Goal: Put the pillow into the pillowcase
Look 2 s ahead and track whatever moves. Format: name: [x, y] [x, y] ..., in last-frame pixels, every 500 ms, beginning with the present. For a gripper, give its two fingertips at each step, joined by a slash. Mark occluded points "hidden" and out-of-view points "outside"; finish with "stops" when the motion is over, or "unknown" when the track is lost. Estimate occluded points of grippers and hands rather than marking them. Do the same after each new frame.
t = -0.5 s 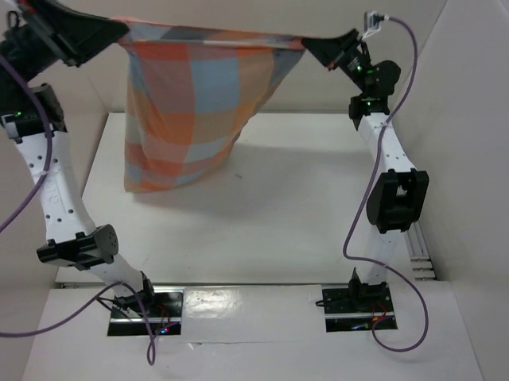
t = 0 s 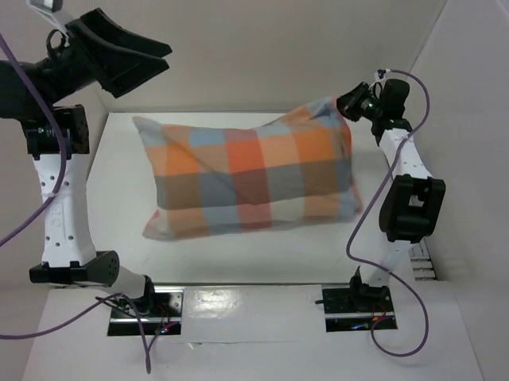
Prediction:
pillow in checkered pillowcase: [252, 175] [253, 183] [243, 187] [243, 170] [250, 164]
robot's left gripper: [170, 47]/[167, 60] [229, 163]/[241, 155] [219, 194]/[232, 189] [207, 161]/[220, 157] [205, 133]/[227, 128]
robot's right gripper: [328, 102]/[328, 102] [342, 129]/[362, 143] [301, 142]/[321, 150] [299, 162]/[321, 170] [324, 145]/[352, 158]

